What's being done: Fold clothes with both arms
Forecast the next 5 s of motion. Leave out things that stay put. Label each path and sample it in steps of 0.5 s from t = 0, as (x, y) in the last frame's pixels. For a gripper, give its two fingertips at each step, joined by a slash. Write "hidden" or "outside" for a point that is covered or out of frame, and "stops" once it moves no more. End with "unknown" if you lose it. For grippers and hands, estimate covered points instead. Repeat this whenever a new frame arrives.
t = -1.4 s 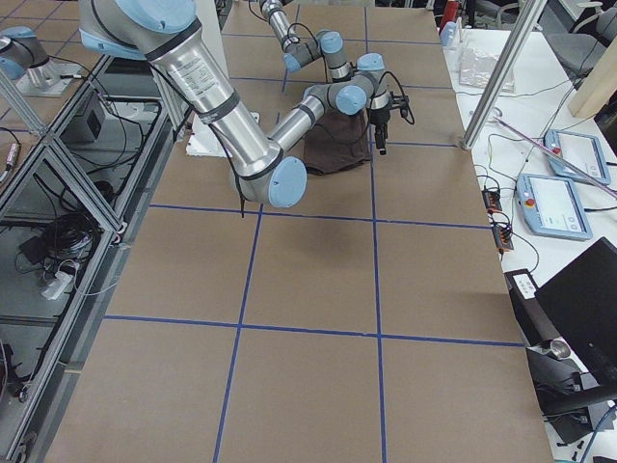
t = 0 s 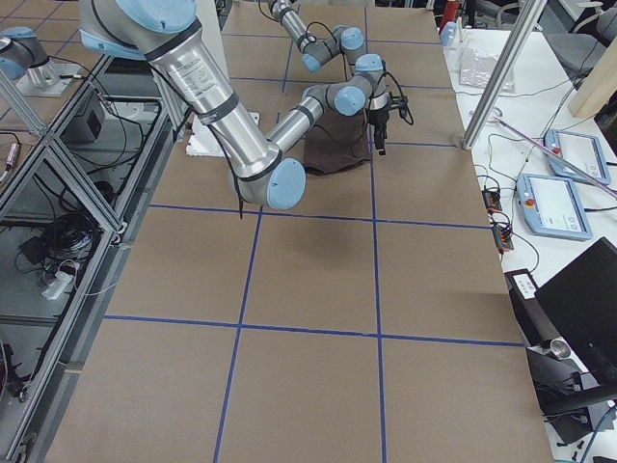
robot's left gripper: (367, 102)/(369, 113) (362, 103)/(363, 115) (361, 102)/(361, 114) (370, 91)/(368, 104) (374, 75)/(371, 87) (368, 30)/(359, 42) outside/(346, 1) outside outside stops
robot's right gripper: (383, 140)/(382, 155) (383, 140)/(382, 155) (383, 140)/(382, 155) (382, 141)/(381, 156) (381, 139)/(381, 154) (372, 161)/(378, 179) (341, 247)/(348, 275) (300, 292)/(299, 325) (291, 299)/(289, 332) (293, 297)/(292, 330) (294, 295)/(294, 329)

